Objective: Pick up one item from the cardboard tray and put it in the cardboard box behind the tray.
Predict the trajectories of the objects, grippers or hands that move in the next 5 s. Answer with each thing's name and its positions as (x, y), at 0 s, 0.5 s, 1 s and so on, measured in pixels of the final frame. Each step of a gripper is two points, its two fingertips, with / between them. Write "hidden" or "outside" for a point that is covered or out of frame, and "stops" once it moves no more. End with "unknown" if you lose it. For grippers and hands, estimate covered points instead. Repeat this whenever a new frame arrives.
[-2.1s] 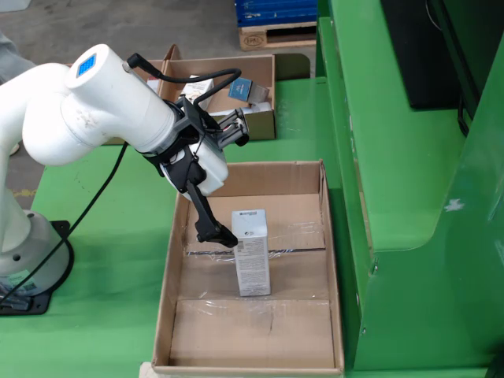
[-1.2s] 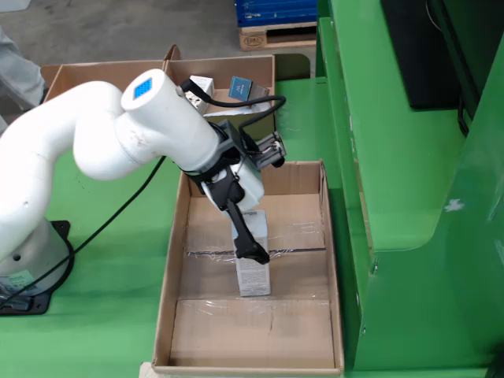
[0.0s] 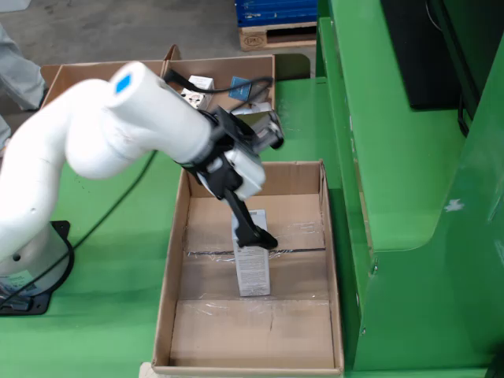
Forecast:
robot's right gripper: (259, 177)/(275, 243) (236, 181)/(252, 245) (229, 187)/(243, 252) (222, 190)/(236, 255) (221, 187)/(236, 252) (231, 189)/(246, 252) (238, 194)/(254, 257) (242, 198)/(257, 261) (242, 198)/(257, 262) (242, 198)/(257, 262) (247, 208)/(259, 258)

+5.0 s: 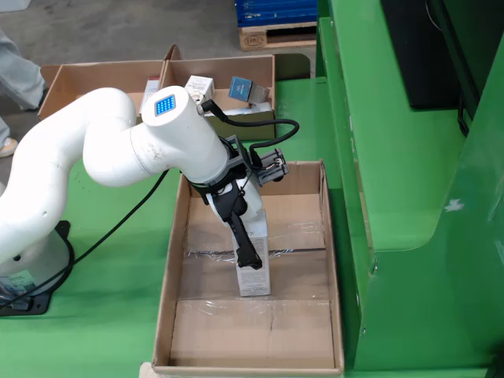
tall white printed carton: (251, 253) (252, 251) (252, 251) (252, 251) (254, 249) (266, 237) (296, 213) (314, 195) (312, 169) (293, 143) (276, 128)
robot's right gripper: (247, 208)/(259, 258) (252, 222)/(259, 250) (253, 225)/(259, 250) (253, 225)/(259, 250) (253, 225)/(259, 250) (265, 208)/(273, 233) (288, 179)/(295, 203) (313, 154)/(313, 172) (307, 120)/(308, 131) (287, 102)/(296, 113) (262, 93)/(280, 99)

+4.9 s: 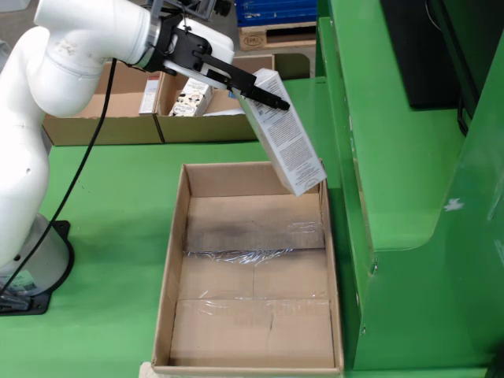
tall white printed carton: (280, 132) (260, 116) (247, 106) (235, 91) (217, 77) (198, 60) (184, 50) (159, 37) (139, 20) (129, 5) (118, 11)
robot's right gripper: (269, 95)/(286, 101) (248, 82)/(268, 87) (233, 73)/(255, 75) (222, 64)/(245, 63) (198, 50)/(222, 45) (173, 30)/(196, 20) (157, 22)/(180, 10) (126, 18)/(149, 4) outside outside outside

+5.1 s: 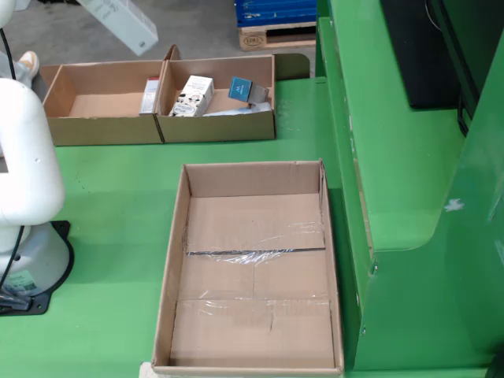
tall white printed carton: (115, 13) (115, 46) (97, 63) (77, 75) (68, 78) (63, 66) (66, 50) (66, 51) (69, 75) (66, 80) (51, 76)
robot's right gripper: outside (87, 29)/(108, 15) (68, 47)/(91, 34) (47, 60)/(71, 47) (40, 64)/(63, 51) (34, 55)/(56, 41) (38, 39)/(58, 24) (33, 37)/(53, 22) (43, 66)/(65, 55) (38, 74)/(60, 63) (19, 67)/(40, 54)

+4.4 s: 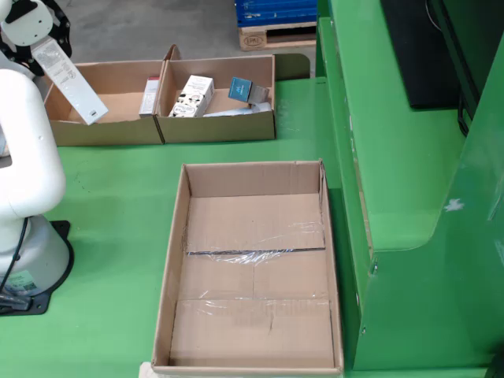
tall white printed carton: (69, 80) (54, 77) (39, 73) (44, 68) (50, 63) (55, 57) (55, 45) (56, 34) (57, 27) stops
robot's right gripper: (42, 72)/(64, 61) (25, 68)/(46, 56) (7, 63)/(28, 51) (1, 62)/(23, 50) (7, 57)/(27, 43) (32, 50)/(47, 34) (28, 23)/(43, 6) (25, 15)/outside stops

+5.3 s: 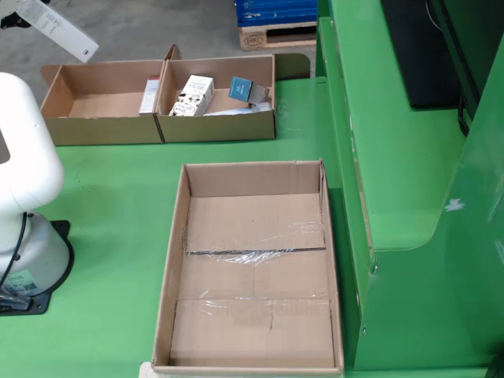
tall white printed carton: (57, 27) (57, 27) (57, 27) (43, 32) (13, 47) (5, 68) (11, 77) (33, 61) (55, 44) (81, 40) (95, 54)
robot's right gripper: (25, 15)/outside (25, 15)/outside (25, 15)/outside (16, 20)/(32, 4) outside outside outside/(0, 58) (5, 70)/(27, 56) (24, 43)/(39, 25) (58, 14)/outside (77, 48)/(94, 31)

